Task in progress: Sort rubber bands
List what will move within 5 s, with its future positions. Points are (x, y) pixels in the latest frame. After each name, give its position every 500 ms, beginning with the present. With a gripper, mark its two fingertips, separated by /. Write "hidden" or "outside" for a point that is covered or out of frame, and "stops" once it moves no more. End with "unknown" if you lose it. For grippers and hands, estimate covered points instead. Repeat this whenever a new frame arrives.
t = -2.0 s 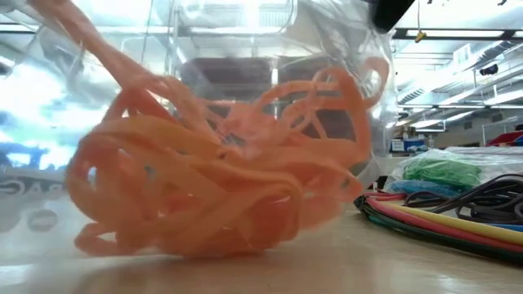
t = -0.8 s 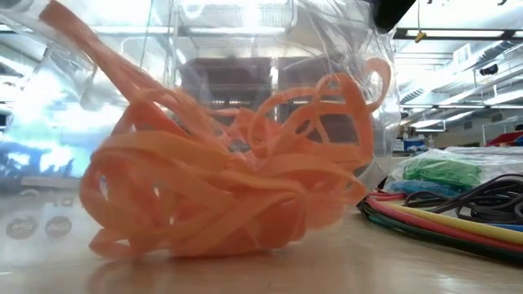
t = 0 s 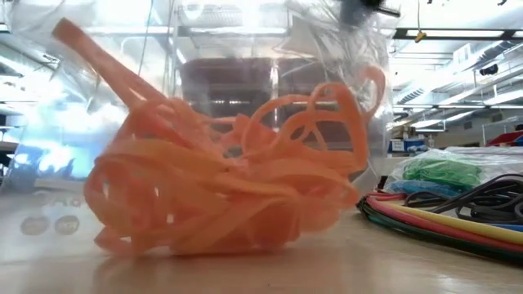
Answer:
clear bag of orange rubber bands: (203, 129) (256, 129) (261, 127) (259, 127) (268, 127) (273, 124) (256, 126) (227, 118) (195, 103) (193, 96) (189, 85)
robot's right gripper: (365, 6)/(346, 27) outside outside outside outside (371, 50)/(371, 50) (442, 71)/(442, 71) (497, 39)/(497, 39) outside outside outside

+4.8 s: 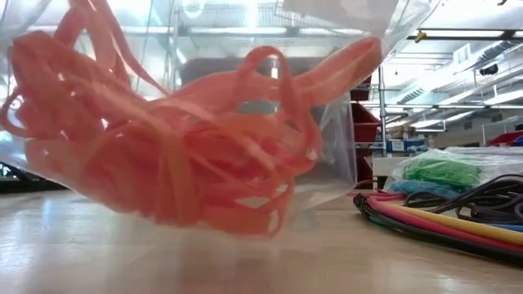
clear bag of orange rubber bands: (192, 91) (183, 76) (163, 65) (156, 59) (171, 45) (191, 24) (195, 20) (197, 18) (223, 72) (222, 86) (218, 77)
robot's left gripper: outside outside outside outside outside outside outside outside outside outside (224, 1)/outside
robot's right gripper: outside (490, 68)/(490, 68) outside (272, 26)/(271, 43) outside/(264, 4) outside outside outside outside (242, 5)/(242, 5) outside

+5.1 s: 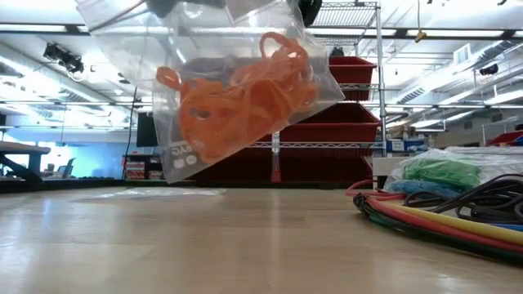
clear bag of orange rubber bands: (217, 75) (217, 73) (217, 78) (219, 79) (214, 78) (211, 78) (215, 80) (229, 88) (251, 100) (273, 112) (331, 119)
robot's left gripper: (227, 2)/outside (222, 3)/(221, 1) (212, 12)/outside (180, 30)/(180, 28) (193, 18)/outside (191, 7)/(189, 2) (208, 14)/outside (158, 38)/(146, 22) (150, 36)/(143, 25) (146, 58)/(136, 53) (87, 89)/(69, 82)
robot's right gripper: outside outside outside outside outside outside outside outside outside (265, 70)/(265, 70) (333, 59)/(333, 59)

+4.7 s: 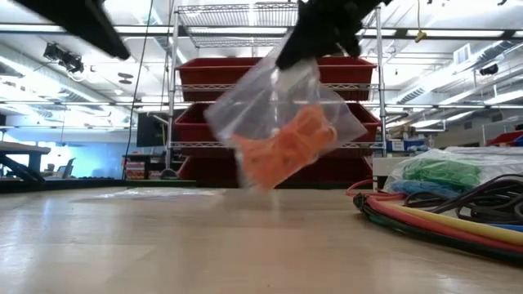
clear bag of orange rubber bands: (282, 117) (364, 120) (445, 124) (456, 132) (467, 140) (474, 145) stops
empty clear zipper bag: (155, 194) (155, 194) (155, 194) (155, 194) (155, 194) (155, 194) (155, 194) (156, 194) (167, 185) (218, 145) (269, 104)
robot's left gripper: (131, 54)/(121, 51) (77, 102)/(54, 86) (79, 101)/(53, 73) (80, 88)/(52, 51) (80, 91)/(52, 56) (91, 126)/(71, 109) (120, 129)/(120, 122) (140, 156)/(144, 155) (143, 148)/(144, 152) (155, 114)/(156, 116) (158, 69)/(169, 54)
robot's right gripper: (279, 66)/(279, 66) (371, 52)/(371, 52) (422, 83)/(422, 83) (431, 151)/(437, 150) (390, 84)/(397, 88) (285, 24)/(291, 39) (214, 107)/(222, 115) (177, 157)/(184, 160) (180, 209)/(184, 207) (220, 135)/(220, 135) (277, 78)/(277, 78)

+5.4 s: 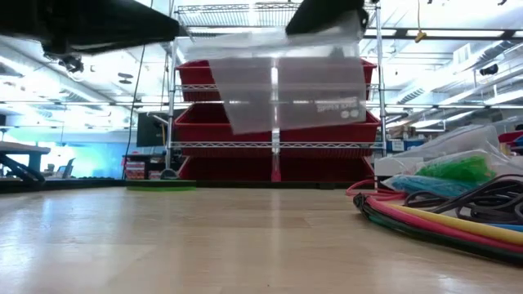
empty clear zipper bag: (284, 78) (286, 56) (282, 45) (298, 42) (293, 57) (304, 83) (323, 84) (315, 82) (308, 78) (302, 73) (290, 85)
robot's left gripper: (174, 33)/(178, 26) (171, 23)/(176, 34) outside outside outside (260, 39)/(260, 39) (284, 44)/(284, 44) (291, 36)/(291, 36) (290, 11)/(291, 10) (282, 25)/(285, 2) (282, 5)/outside
robot's right gripper: (290, 33)/(290, 33) outside outside outside outside outside outside (333, 1)/(330, 8) (332, 9)/(332, 9) (335, 14)/(335, 14) (332, 14)/(332, 14)

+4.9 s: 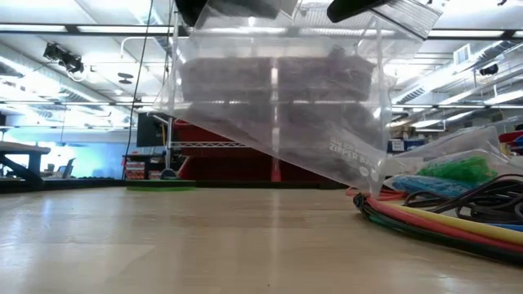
empty clear zipper bag: (293, 85) (282, 84) (275, 88) (273, 90) (272, 91) (275, 90) (275, 94) (277, 93) (282, 84) stops
robot's left gripper: (277, 11)/outside outside outside outside outside outside outside outside outside stops
robot's right gripper: (332, 14)/(332, 14) (333, 14)/(333, 14) outside outside outside outside outside outside outside/(321, 5) outside/(324, 7) outside

